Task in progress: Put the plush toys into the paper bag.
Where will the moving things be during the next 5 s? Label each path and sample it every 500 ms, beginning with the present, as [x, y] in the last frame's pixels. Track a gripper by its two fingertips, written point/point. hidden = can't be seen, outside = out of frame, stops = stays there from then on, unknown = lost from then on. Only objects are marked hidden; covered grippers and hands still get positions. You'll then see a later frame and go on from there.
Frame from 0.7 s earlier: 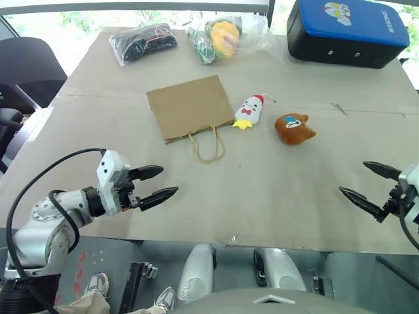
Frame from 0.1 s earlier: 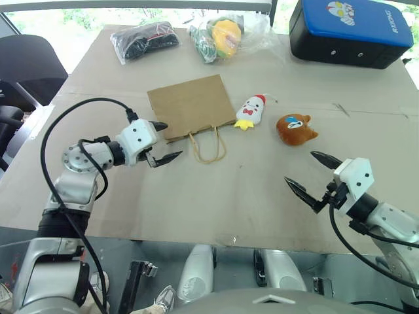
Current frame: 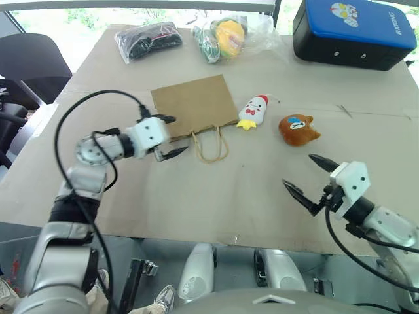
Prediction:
brown paper bag: [192, 109] [200, 131] [196, 144] [185, 143] [184, 142] [183, 141] [185, 139] [192, 140] [192, 137] [188, 134] [189, 134]
white chicken plush toy: [249, 112] [248, 112] [247, 112] [247, 112] [247, 112] [247, 112] [247, 112] hidden [247, 112] [257, 97] [264, 83]
brown bear plush toy: [293, 129] [290, 128] [288, 128] [288, 128] [288, 128] [287, 127] [264, 126] [216, 131] [201, 141] [192, 140] [195, 139]
left gripper: [176, 119]/[189, 147] [203, 125]/[209, 136] [207, 106]/[208, 108] [179, 73]/[180, 75] [168, 78]/[170, 80] [173, 87]/[175, 89] [180, 79]/[182, 81] [192, 81]/[194, 83] [162, 92]/[164, 94] [151, 84]/[153, 86] [161, 76]/[163, 78]
right gripper: [308, 155]/[282, 179] [257, 150]/[246, 161] [213, 151]/[213, 154] [198, 154]/[199, 158] [231, 133]/[223, 145] [276, 109]/[264, 125] [258, 118]/[257, 123] [212, 120]/[209, 131] [217, 113]/[211, 136] [253, 86]/[246, 99] [272, 78]/[265, 87]

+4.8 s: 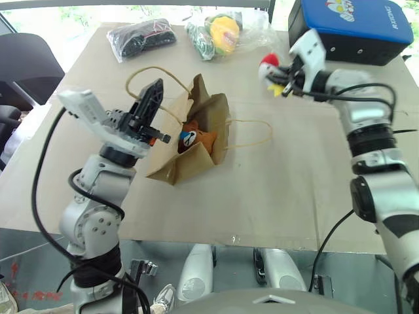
brown paper bag: [190, 133] [187, 136] [184, 140] [181, 141] [183, 143] [209, 137] [222, 135] [221, 133] [227, 128] [241, 140] [245, 144]
white chicken plush toy: [273, 74] [249, 95] [226, 117] [206, 132] [205, 131] [219, 118] [230, 115] [230, 113] [232, 111] hidden hidden
brown bear plush toy: [196, 139] [195, 139] [194, 140] [193, 138] [196, 141] [216, 139] [229, 139] [227, 139] hidden hidden hidden
left gripper: [160, 78]/[162, 80] [162, 73]/[164, 75] [164, 67]/[166, 69] [164, 60]/[167, 61] [167, 62]/[170, 64] [182, 82]/[184, 84] [191, 116]/[200, 124] [188, 141]/[204, 157] [199, 130]/[216, 137] [202, 127]/[204, 129] [209, 130]/[215, 145]
right gripper: [272, 67]/[266, 77] [271, 94]/[263, 103] [269, 120]/[260, 129] [268, 154]/[257, 162] [223, 133]/[221, 135] [231, 106]/[229, 110] [245, 123]/[239, 133] [231, 157]/[230, 162] [227, 153]/[223, 161] [331, 142]/[315, 171] [346, 142]/[330, 173]

